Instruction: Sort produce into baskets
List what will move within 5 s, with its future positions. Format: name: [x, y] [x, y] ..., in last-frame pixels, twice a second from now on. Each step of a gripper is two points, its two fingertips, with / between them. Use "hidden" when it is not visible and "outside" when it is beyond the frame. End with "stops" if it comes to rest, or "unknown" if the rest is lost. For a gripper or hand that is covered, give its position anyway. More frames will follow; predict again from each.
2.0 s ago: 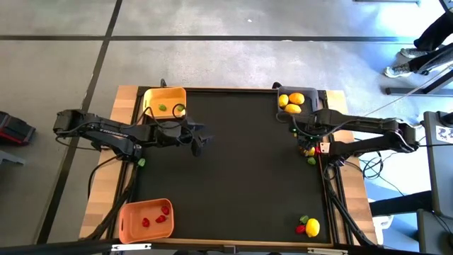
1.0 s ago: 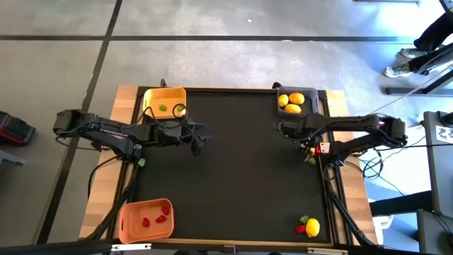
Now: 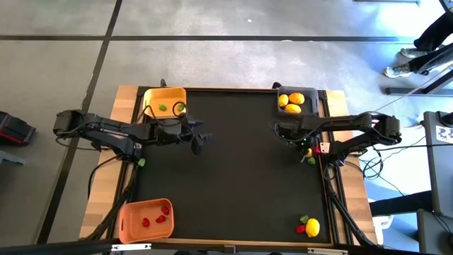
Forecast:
yellow lemon: [307, 151] hidden [288, 121] [292, 109] [298, 108] [301, 108] [304, 108] stops
right gripper: [309, 145]/[302, 160] [292, 137]/[288, 147] [291, 115]/[286, 127] [295, 104]/[289, 115] [301, 103]/[294, 112] [304, 102]/[295, 112] [307, 102]/[296, 111] [307, 110]/[297, 120] [305, 131]/[298, 142] [304, 145]/[300, 157] [308, 151]/[304, 161]

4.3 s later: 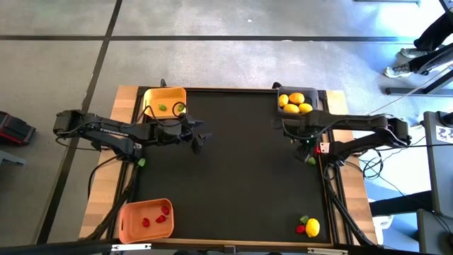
small green vegetable: [311, 161] [311, 161] [311, 162] [311, 162] hidden [263, 142] [239, 134] [233, 134] [230, 135] [230, 134] [226, 131]
left gripper: [205, 122]/[213, 134] [205, 122]/[213, 133] [205, 121]/[214, 133] [205, 121]/[214, 132] [205, 121]/[214, 132] [206, 123]/[214, 135] [213, 127]/[217, 138] [222, 129]/[225, 140] [228, 128]/[229, 140] [229, 131]/[230, 138] [226, 128]/[227, 134]
right gripper: [303, 143]/[298, 156] [306, 149]/[302, 160] [310, 154]/[307, 163] [313, 159]/[310, 166] [299, 149]/[297, 155] [263, 139]/[262, 145] [239, 132]/[239, 138] [233, 132]/[231, 138] [231, 132]/[229, 139] [231, 132]/[229, 139] [236, 132]/[235, 140]

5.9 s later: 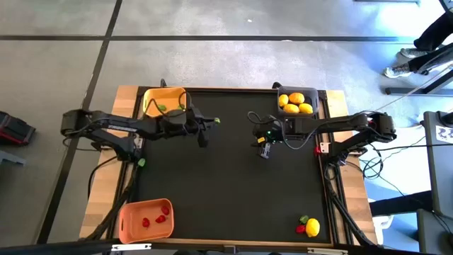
small green vegetable: [217, 120] [200, 113] hidden hidden hidden hidden [168, 110] stops
left gripper: [216, 118]/[217, 123] [188, 108]/[191, 112] [169, 106]/[172, 109] [166, 106]/[173, 111] [167, 110]/[176, 116] [163, 127]/[169, 135] [156, 146]/[159, 155] [149, 154]/[152, 165] [145, 156]/[147, 167] [142, 156]/[144, 168] [141, 157]/[142, 167]

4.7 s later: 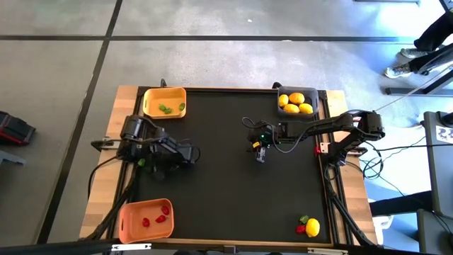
left gripper: [141, 157]/[142, 168] [141, 158]/[142, 167] [140, 159]/[142, 165] [147, 154]/[149, 159] [154, 148]/[156, 153] [162, 140]/[164, 144] [169, 118]/[173, 122] [171, 104]/[175, 107] [168, 103]/[175, 108] [168, 102]/[177, 109] [182, 112]/[190, 120]
right gripper: [249, 139]/[247, 150] [249, 139]/[247, 150] [248, 140]/[246, 152] [248, 140]/[246, 151] [248, 140]/[246, 151] [248, 139]/[246, 151] [247, 139]/[245, 150] [247, 139]/[245, 150] [247, 139]/[245, 150] [246, 139]/[244, 150] [258, 150]/[256, 162]

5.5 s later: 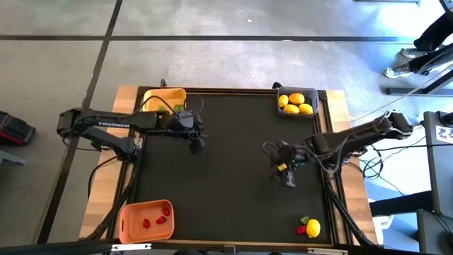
small green vegetable: [304, 220] hidden hidden hidden hidden hidden hidden hidden [252, 163] [244, 160] [236, 157]
left gripper: [199, 125]/[207, 135] [199, 125]/[208, 136] [200, 126]/[208, 137] [200, 127]/[209, 138] [200, 127]/[209, 138] [200, 127]/[209, 138] [204, 128]/[211, 139] [212, 131]/[218, 143] [222, 137]/[227, 150] [230, 143]/[232, 156] [237, 149]/[236, 162]
right gripper: [272, 165]/[272, 177] [282, 183]/[284, 194] [292, 201]/[297, 211] [300, 216]/[307, 225] [302, 217]/[306, 223] [294, 212]/[298, 217] [277, 190]/[280, 195] [263, 168]/[265, 174] [251, 160]/[252, 166] [243, 157]/[244, 163] [236, 154]/[236, 161]

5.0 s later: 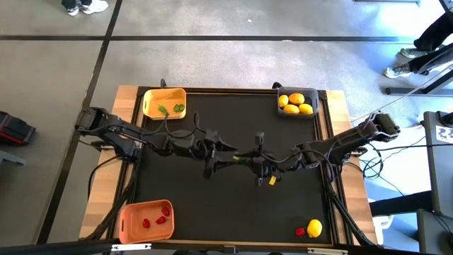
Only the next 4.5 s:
small green vegetable: [236, 157] [234, 157] [234, 156] [234, 155] [232, 161] [226, 166] [223, 152] hidden hidden hidden
left gripper: [237, 149]/[236, 162] [237, 150]/[236, 161] [237, 151]/[235, 159] [237, 151]/[236, 157] [236, 159]/[234, 164] [229, 163]/[229, 169] [226, 149]/[226, 155] [201, 119]/[202, 123] [180, 105]/[182, 110] [171, 104]/[176, 109]
right gripper: [236, 154]/[236, 161] [234, 154]/[234, 160] [233, 153]/[232, 161] [233, 152]/[231, 164] [239, 161]/[239, 174] [245, 159]/[245, 171] stops

